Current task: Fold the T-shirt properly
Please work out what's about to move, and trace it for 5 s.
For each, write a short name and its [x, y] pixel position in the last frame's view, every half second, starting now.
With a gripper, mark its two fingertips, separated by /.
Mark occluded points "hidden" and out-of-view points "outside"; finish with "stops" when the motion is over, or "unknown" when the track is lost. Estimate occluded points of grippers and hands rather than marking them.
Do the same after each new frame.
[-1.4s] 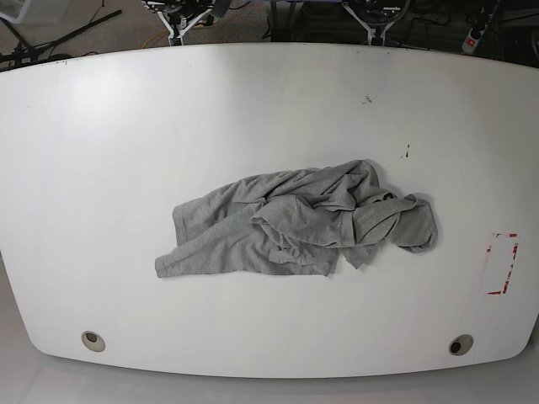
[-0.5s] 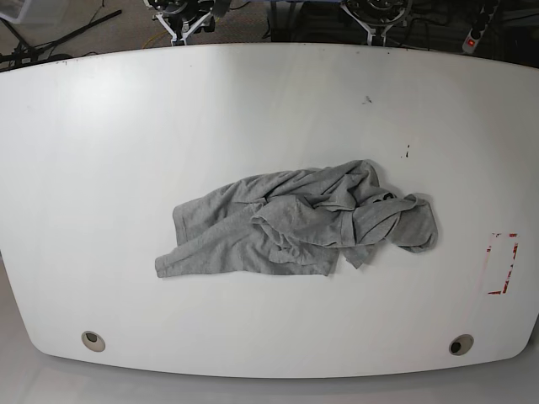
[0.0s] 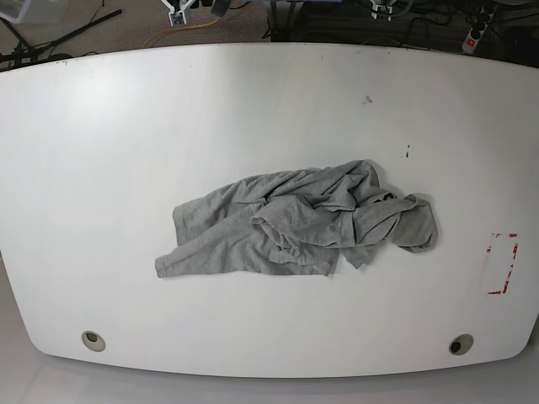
grey T-shirt: [299, 222] [299, 222] [299, 222] [299, 222] [299, 222] [299, 222] [299, 222] [299, 222] [299, 222] [298, 222] [275, 251]
robot's left gripper: [389, 3]/outside outside outside [434, 17]/[394, 11] [439, 48]/[398, 43] [441, 69]/[400, 64] [443, 77]/[401, 73] [447, 87]/[405, 83] [445, 99]/[404, 96] [444, 109]/[403, 105] [438, 138]/[395, 133]
robot's right gripper: [207, 1]/[197, 2] outside outside [173, 16]/[161, 20] [185, 96]/[173, 101] [212, 161]/[186, 174] [262, 207]/[233, 229] [309, 219]/[283, 241] [303, 215]/[290, 224] [296, 259]/[294, 260] [291, 366]/[290, 368]

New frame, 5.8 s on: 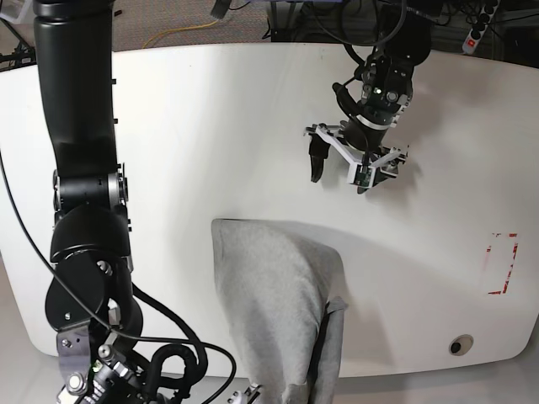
grey T-shirt: [281, 309] [286, 306] [275, 301] [273, 299] [271, 303] [263, 307] [266, 316] [290, 336] [300, 342] [288, 258] [308, 204]
robot's left gripper: [359, 200]/[320, 190] [373, 247]/[334, 242] [336, 238]/[300, 225] [315, 232]/[281, 217] [290, 227]/[259, 209] [270, 220]/[269, 219] [330, 259]/[329, 259] [427, 331]/[426, 331] [455, 320]/[454, 320] [430, 217]/[430, 217] [443, 142]/[442, 141]
robot's right gripper: outside outside outside outside outside outside outside outside outside [107, 295]/[105, 296] [120, 182]/[118, 182]

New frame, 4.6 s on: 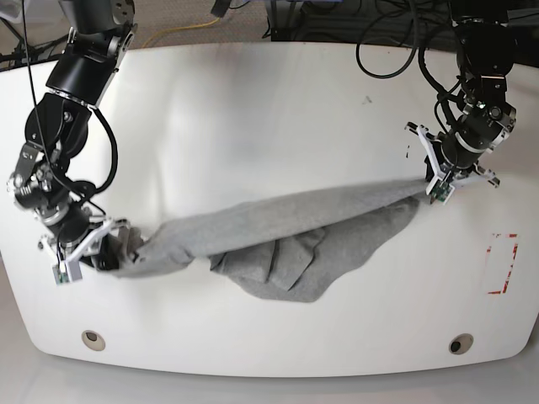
grey T-shirt: [285, 237] [313, 195] [321, 174] [324, 165] stops
robot's left gripper: [431, 196]/[430, 196] [448, 137]/[447, 137] [459, 119]/[458, 119] [457, 115]/[456, 115] [457, 115]/[456, 115] [457, 116]/[456, 115] [457, 116]/[457, 116] [458, 120]/[457, 120] [458, 121]/[457, 120] [454, 122]/[453, 121] [453, 121]/[452, 121]
robot's right gripper: [107, 273]/[105, 274] [123, 170]/[121, 170] [133, 131]/[124, 132] [176, 141]/[144, 151] [209, 150]/[179, 163] [258, 190]/[225, 204] [277, 201]/[245, 212] [274, 214]/[241, 216] [269, 209]/[242, 212] [279, 203]/[254, 207] [271, 202]/[269, 203]

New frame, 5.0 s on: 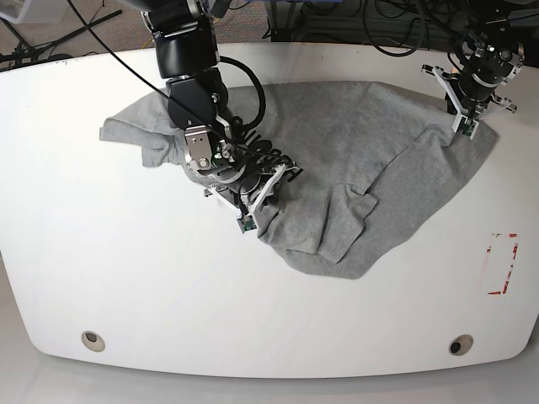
grey T-shirt: [322, 164] [310, 174] [296, 180] [237, 206] [275, 309] [337, 353] [244, 282] [247, 238] [249, 205] [257, 181] [260, 171]
robot's left gripper: [453, 121]/[452, 121] [448, 139]/[447, 139] [431, 168]/[430, 167] [423, 241]/[423, 241] [478, 328]/[477, 328] [515, 401]/[514, 400] [449, 324]/[448, 323] [404, 183]/[404, 182] [397, 127]/[397, 126] [401, 91]/[400, 91] [409, 77]/[408, 77]
robot's right gripper: [271, 202]/[269, 203] [208, 221]/[206, 222] [178, 219]/[176, 220] [127, 295]/[125, 296] outside outside [60, 301]/[58, 302] [74, 205]/[73, 205] [83, 155]/[81, 156] [91, 128]/[89, 129] [98, 115]/[93, 116]

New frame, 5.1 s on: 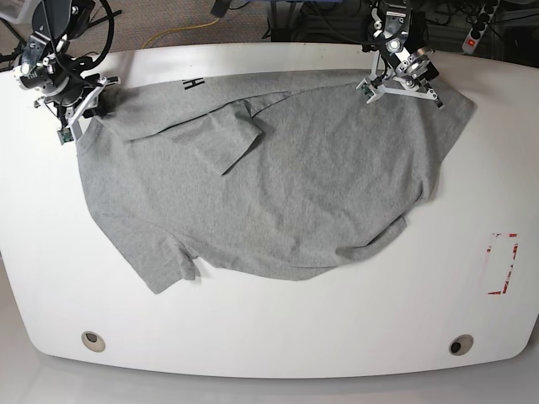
grey T-shirt: [261, 169] [261, 167] [261, 167] [261, 167] [261, 167] [261, 167] [262, 167] [264, 166] [265, 166] [269, 157] [269, 171]
robot's left gripper: [408, 80]/[404, 74] [421, 95]/[407, 80] [434, 108]/[423, 98] [467, 149]/[454, 142] [513, 137]/[486, 134] [489, 124]/[465, 123] [462, 121]/[442, 119] [445, 122]/[445, 122] [467, 125]/[466, 125] [485, 93]/[484, 93] [478, 147]/[477, 146]
robot's right gripper: [101, 112]/[91, 113] [107, 102]/[90, 104] [109, 96]/[92, 98] [115, 102]/[99, 104] [115, 101]/[98, 102] [115, 101]/[98, 102] [115, 101]/[98, 103] [115, 103]/[98, 105] [112, 107]/[110, 107] [95, 103]/[94, 103] [104, 139]/[102, 139]

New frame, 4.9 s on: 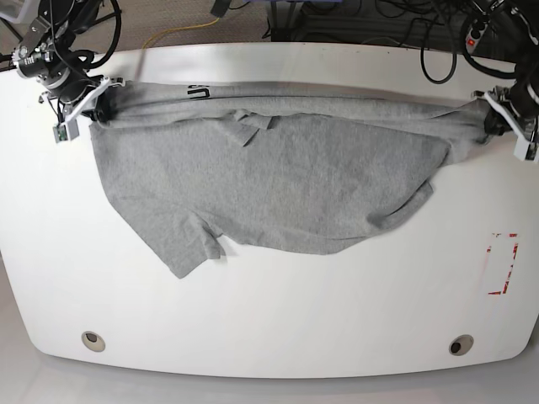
grey T-shirt: [269, 164] [268, 201] [283, 278] [299, 341] [296, 311] [285, 237] [282, 196] [278, 163] [273, 165] [269, 169] [267, 172]
robot's left gripper: [491, 133]/[490, 133] [465, 231]/[464, 230] [503, 332]/[502, 332] outside [521, 352]/[520, 352] [496, 216]/[495, 215] [466, 115]/[465, 115] [468, 93]/[467, 92] [486, 133]/[486, 133] [478, 163]/[477, 162] [467, 191]/[455, 184]
robot's right gripper: [103, 122]/[101, 122] [99, 218]/[98, 218] [79, 337]/[77, 337] outside [68, 329]/[66, 330] [90, 222]/[89, 222] [117, 141]/[116, 141] [105, 109]/[103, 109] [91, 97]/[90, 97] [95, 98]/[94, 98] [95, 103]/[93, 103]

